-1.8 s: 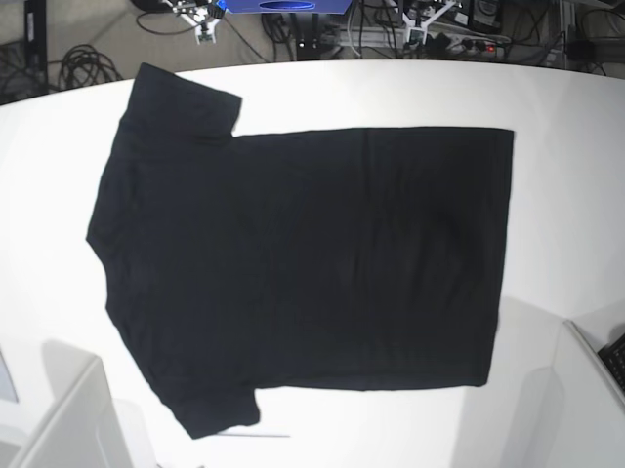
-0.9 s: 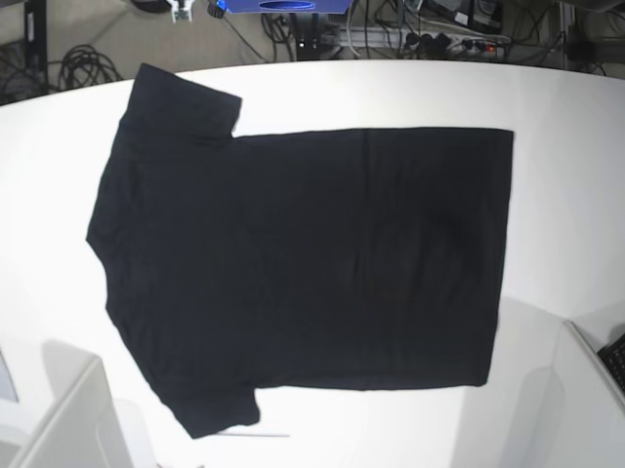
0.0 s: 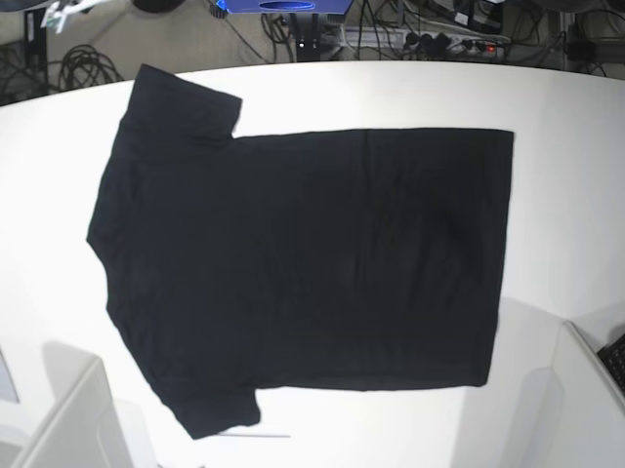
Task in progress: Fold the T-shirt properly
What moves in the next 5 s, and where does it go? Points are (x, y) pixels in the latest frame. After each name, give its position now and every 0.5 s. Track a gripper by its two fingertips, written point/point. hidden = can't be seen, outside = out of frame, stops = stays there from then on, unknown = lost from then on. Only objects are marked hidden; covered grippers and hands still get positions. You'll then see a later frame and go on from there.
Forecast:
black T-shirt: (296, 253) (296, 253) (296, 253) (296, 253) (296, 253) (296, 253) (296, 253) (296, 253) (296, 253) (292, 242) (284, 232)
robot's left gripper: (463, 11)/(463, 11) (528, 66)/(509, 64) (545, 81)/(515, 85) (546, 95)/(515, 98) (547, 106)/(516, 109) (542, 119)/(515, 127) (541, 121)/(515, 130) (529, 124)/(508, 138) (509, 145)/(497, 153) (503, 132)/(502, 133) (503, 135)/(502, 136)
robot's right gripper: (82, 16)/(81, 16) (104, 93)/(71, 89) (90, 109)/(67, 103) (121, 130)/(97, 127) (145, 131)/(124, 127) (132, 125)/(110, 121) (152, 132)/(132, 130) (143, 128)/(142, 128) (144, 128)/(143, 128) (129, 115)/(128, 115) (107, 120)/(106, 120)

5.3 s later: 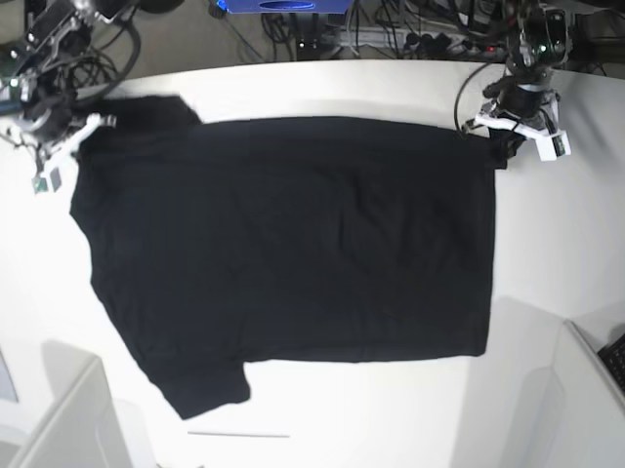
black T-shirt: (281, 242) (281, 254) (288, 262) (286, 272) (288, 276) (289, 277) stops
robot's left gripper: (496, 161)/(495, 161) (483, 191)/(483, 192) (505, 190)/(505, 191) (504, 223)/(503, 224) (509, 224)/(508, 224) (510, 244)/(509, 244) (508, 241)/(507, 242) (522, 243)/(498, 258) (539, 182)/(519, 207) (522, 177)/(506, 204) (516, 192)/(502, 219)
robot's right gripper: (87, 159)/(86, 159) (107, 203)/(106, 203) (140, 241)/(139, 241) (146, 260)/(145, 260) (166, 281)/(165, 281) (161, 291)/(160, 291) (156, 292)/(155, 292) (139, 292)/(123, 283) (96, 245)/(79, 228) (102, 214)/(88, 187) (103, 234)/(89, 208)

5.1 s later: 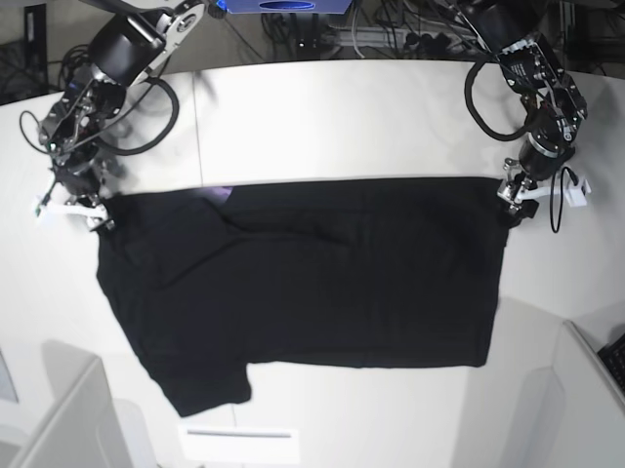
black T-shirt: (294, 277) (293, 276) (289, 265) (285, 235) (285, 209) (286, 198) (287, 189) stops
robot's left gripper: (515, 192)/(502, 219) (503, 196)/(502, 198) (498, 191)/(497, 192) (501, 155)/(500, 156) (505, 124)/(504, 124) (505, 107)/(504, 107) (512, 98)/(497, 108) (578, 134)/(563, 150) (564, 155)/(540, 172) (569, 148)/(537, 172) (569, 156)/(537, 179)
robot's right gripper: (103, 233)/(89, 207) (104, 230)/(95, 212) (91, 209)/(90, 207) (83, 177)/(82, 174) (86, 145)/(84, 143) (89, 135)/(87, 133) (96, 135)/(80, 117) (70, 186)/(53, 168) (108, 284)/(86, 267) (132, 326)/(105, 310) (146, 316)/(117, 301)

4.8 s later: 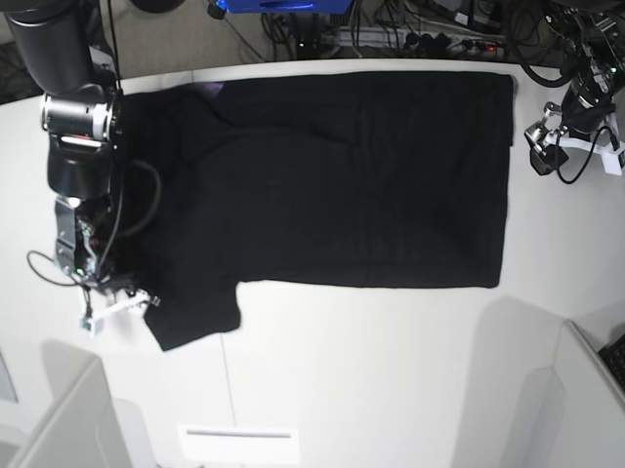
black T-shirt: (287, 189) (287, 189) (287, 189) (287, 189) (287, 189) (287, 189) (287, 189) (287, 189) (287, 184) (286, 163) (289, 146)
robot's left gripper: (569, 149)/(537, 172) (570, 160)/(538, 184) (577, 207)/(547, 236) (528, 266)/(490, 282) (513, 279)/(474, 294) (514, 276)/(475, 291) (493, 282)/(492, 283) (497, 284)/(495, 284) (494, 265)/(493, 265) (506, 218)/(505, 218) (515, 178)/(514, 178)
robot's right gripper: (144, 314)/(116, 298) (151, 312)/(125, 302) (140, 306)/(139, 305) (141, 306)/(140, 306) (141, 306)/(140, 306) (141, 306)/(140, 306) (141, 306)/(140, 306) (126, 320)/(125, 320) (105, 292)/(104, 292) (94, 259)/(93, 259) (83, 231)/(82, 230)

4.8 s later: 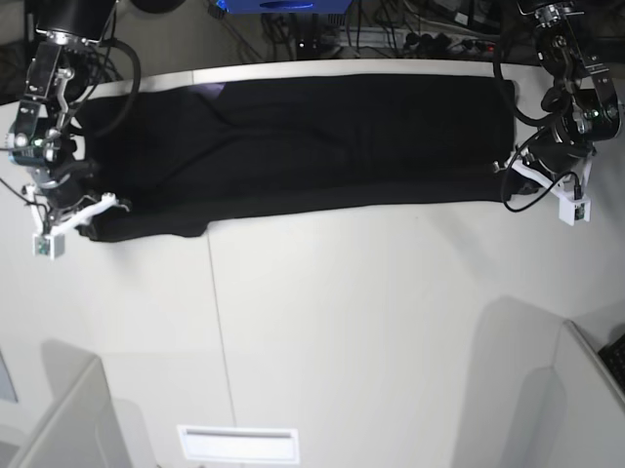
black T-shirt: (287, 149) (291, 142) (292, 137) (292, 134) (292, 134) (292, 134) (290, 152) (283, 203) stops
robot's left gripper: (516, 191)/(515, 191) (505, 169)/(504, 169) (511, 155)/(510, 155) (508, 131)/(507, 132) (522, 130)/(489, 132) (509, 142)/(509, 142) (469, 132)/(469, 132) (452, 202)/(452, 202) (455, 232)/(455, 232) (538, 190)/(497, 212) (529, 174)/(492, 199)
robot's right gripper: (92, 243)/(91, 243) (85, 208)/(84, 208) (78, 167)/(77, 167) (86, 154)/(85, 153) (97, 153)/(77, 143) (112, 171)/(112, 171) (121, 165)/(121, 165) (109, 221)/(109, 221) (97, 253)/(97, 253) (110, 230)/(110, 230) (115, 215)/(115, 215)

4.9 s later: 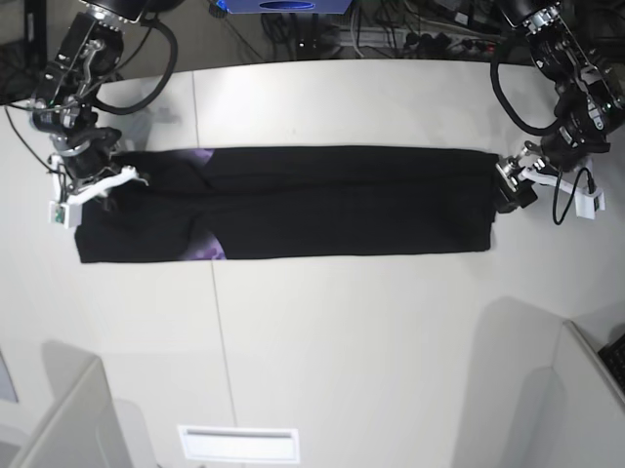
black T-shirt: (283, 203) (283, 203) (285, 202) (288, 200) (291, 198) (296, 198) (299, 199) stops
robot's left gripper: (536, 187)/(496, 210) (525, 182)/(485, 201) (512, 198)/(469, 211) (491, 205)/(490, 206) (498, 201)/(497, 201) (510, 215)/(509, 215) (495, 200)/(494, 200) (516, 201)/(515, 201) (536, 200)/(510, 206) (532, 191)/(494, 205) (509, 198)/(480, 206)
robot's right gripper: (115, 217)/(115, 217) (115, 212)/(115, 212) (116, 208)/(116, 208) (115, 208)/(115, 208) (114, 202)/(114, 202) stops

